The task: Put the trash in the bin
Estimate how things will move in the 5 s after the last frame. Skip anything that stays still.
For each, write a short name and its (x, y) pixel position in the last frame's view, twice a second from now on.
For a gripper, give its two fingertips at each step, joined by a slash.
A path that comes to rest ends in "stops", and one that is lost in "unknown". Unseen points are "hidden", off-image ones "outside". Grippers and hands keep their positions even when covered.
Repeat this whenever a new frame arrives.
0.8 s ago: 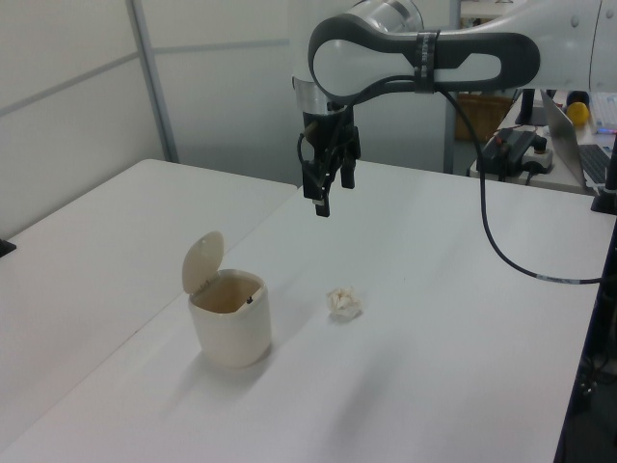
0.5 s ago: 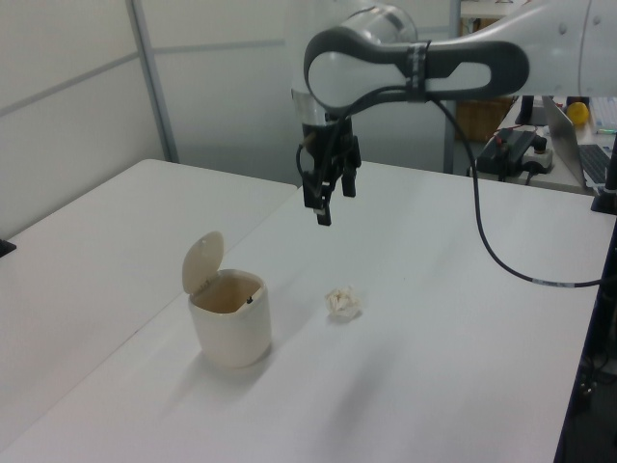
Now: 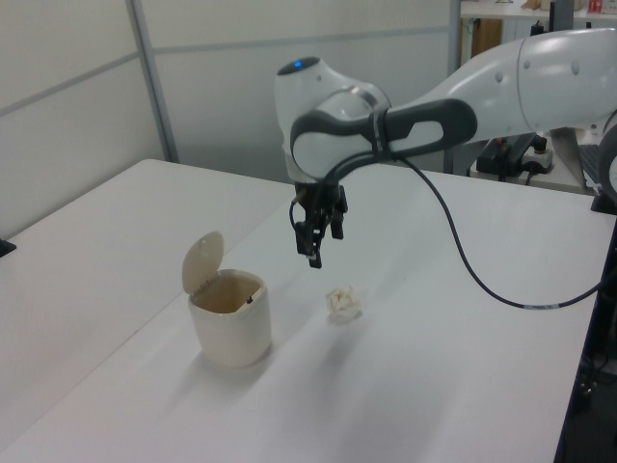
crumpled white paper ball: (344, 303) (344, 303) (345, 301) (316, 267) (271, 252) (233, 257) hidden hidden hidden hidden hidden
gripper: (338, 238)/(318, 265) (346, 285)/(325, 312) (349, 288)/(329, 310) (335, 275)/(325, 285) (272, 246)/(263, 256) (231, 255)/(216, 270) (249, 251)/(223, 276) (331, 203)/(305, 228) (361, 187)/(334, 212) stops

